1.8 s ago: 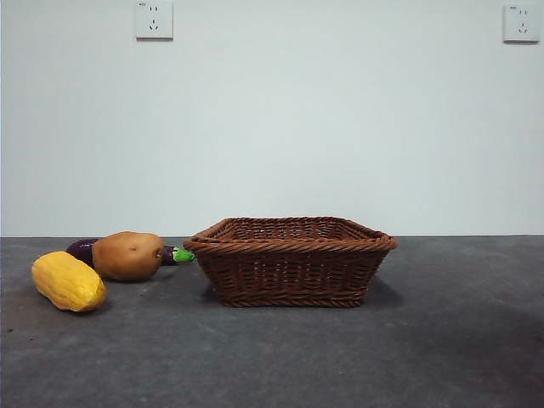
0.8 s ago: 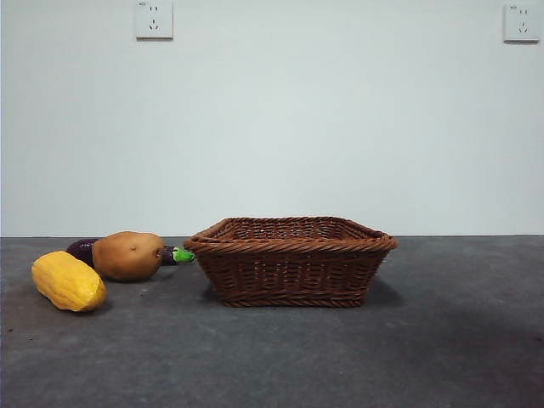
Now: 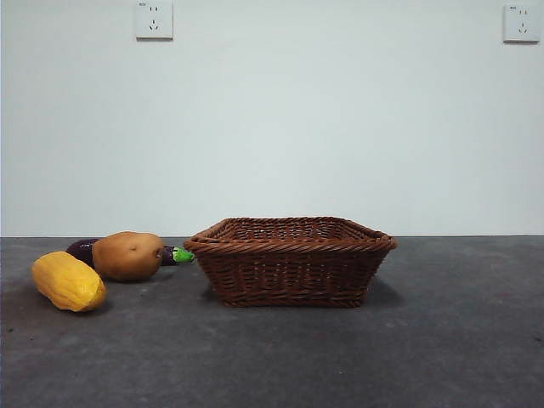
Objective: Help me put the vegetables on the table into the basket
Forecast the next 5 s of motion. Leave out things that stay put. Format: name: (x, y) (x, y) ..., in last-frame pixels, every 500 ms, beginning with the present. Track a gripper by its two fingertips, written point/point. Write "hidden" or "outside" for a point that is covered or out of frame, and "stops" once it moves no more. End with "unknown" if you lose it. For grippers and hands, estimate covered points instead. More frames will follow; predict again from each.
brown wicker basket: (291, 259) (291, 259) (291, 259) (291, 259) (291, 259) (291, 259) (291, 259) (291, 259) (297, 259) (314, 212) (361, 56)
left gripper: outside outside outside outside outside outside outside outside outside (0, 102)/(43, 76) (0, 199)/(79, 173)
right gripper: outside outside outside outside outside (399, 38)/(462, 87) (335, 155)/(396, 183) (324, 230)/(383, 246) (342, 242)/(362, 246) (349, 185)/(358, 185) outside

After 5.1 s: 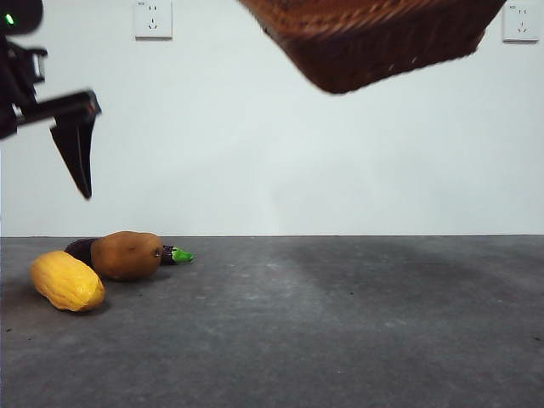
brown wicker basket: (372, 19) (384, 20) (385, 19) (384, 20) (366, 149) (273, 156) (258, 165) (263, 165) (352, 150) (381, 107) (382, 97)
yellow corn cob: (68, 281) (68, 281) (63, 283) (60, 252) hidden (265, 39) (283, 117) (294, 140) (370, 127) (407, 83) (417, 74)
left gripper: (0, 224)/(88, 199) (8, 280)/(104, 254) (33, 290)/(88, 272) (39, 248)/(87, 241) outside (241, 54)/(288, 21) (260, 124)/(306, 104) (213, 126)/(289, 65) (84, 115)/(164, 67) (71, 194)/(151, 168) (79, 244)/(157, 221)
right gripper: outside outside outside outside (384, 114)/(396, 110) (324, 118)/(335, 116) (310, 124)/(321, 121) (312, 124)/(323, 122) (379, 108)/(391, 105) (406, 60)/(418, 58) (409, 49)/(421, 46)

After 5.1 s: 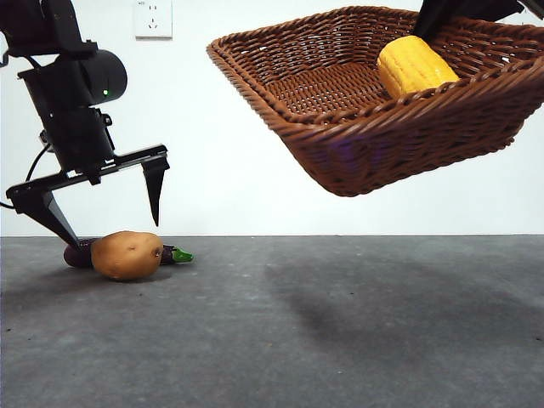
brown wicker basket: (382, 96) (382, 97) (392, 114) (371, 153) (347, 164) (347, 166) (342, 161) (326, 145) (322, 140) (355, 147) (355, 146)
yellow corn cob: (418, 74) (421, 76) (431, 91) (394, 127) (360, 137) (361, 138) (355, 133) (343, 119) (341, 116) (373, 127) (375, 127)
brown potato: (128, 256) (135, 256) (126, 164) hidden (253, 122) (275, 152) (275, 144) (265, 124) (265, 120) (304, 137) (308, 139)
left gripper: (80, 249)/(157, 226) (99, 256)/(160, 240) (99, 163)/(155, 154) outside (234, 115)/(301, 105) (254, 155)/(331, 143) (240, 105)/(312, 51) (98, 82)/(150, 73) (85, 141)/(120, 149) (108, 217)/(131, 224) (104, 251)/(122, 256)
right gripper: (410, 48)/(422, 46) (409, 49)/(421, 47) (418, 60)/(430, 58) (393, 102)/(405, 99) (368, 118)/(379, 115) (366, 120)/(378, 118) (362, 114)/(374, 111) (349, 100)/(361, 98) (345, 95)/(357, 94) (371, 105)/(383, 102) (372, 105)/(384, 102)

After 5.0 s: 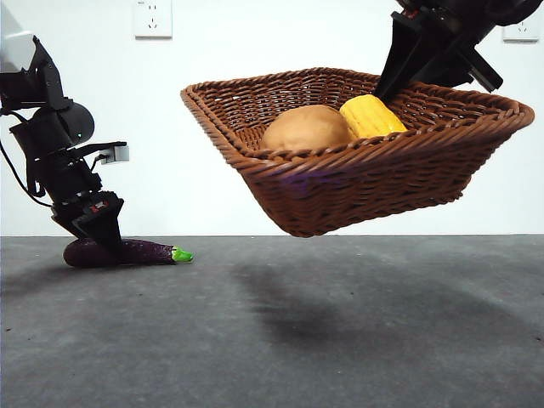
brown wicker basket: (355, 146) (359, 149) (364, 170) (354, 187) (330, 171) (326, 182) (318, 172) (322, 169) (376, 174) (437, 214) (442, 258)
yellow corn cob: (375, 127) (377, 129) (379, 145) (369, 161) (350, 146) (347, 153) (335, 148) (337, 145) (389, 154) (456, 197) (459, 245)
brown potato: (308, 139) (310, 140) (310, 155) (297, 164) (274, 136) (273, 158) (265, 140) (267, 142) (320, 156) (390, 208) (401, 244)
purple eggplant: (126, 253) (126, 240) (130, 217) hidden (229, 76) (221, 111) (245, 115) (266, 145) (324, 159) (382, 201) (390, 242)
left gripper: (104, 251)/(122, 256) (106, 239)/(113, 242) (108, 217)/(115, 220) outside (189, 72)/(199, 78) (199, 106)/(189, 115) (217, 104)/(211, 110) (207, 68)/(202, 74) outside outside outside
right gripper: (372, 105)/(384, 102) (375, 106)/(387, 104) (378, 123)/(390, 121) (367, 139)/(379, 137) (348, 124)/(360, 122) (344, 130)/(356, 128) (341, 122)/(353, 121) (345, 125)/(357, 123) (401, 136)/(412, 134) (461, 179)/(472, 178) (471, 230)/(481, 230)

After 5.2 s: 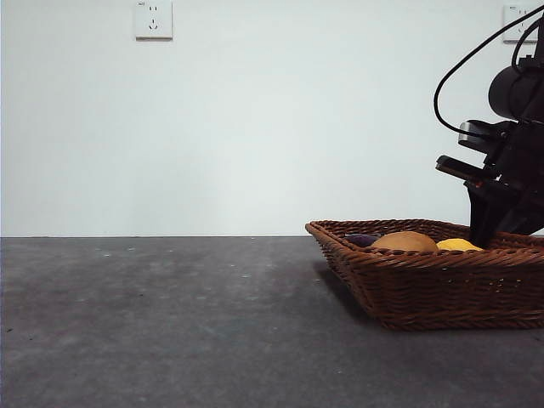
right gripper: (474, 249)/(484, 249) (455, 235)/(509, 246) (524, 73)/(542, 94) outside outside outside outside (531, 50)/(542, 68) stops

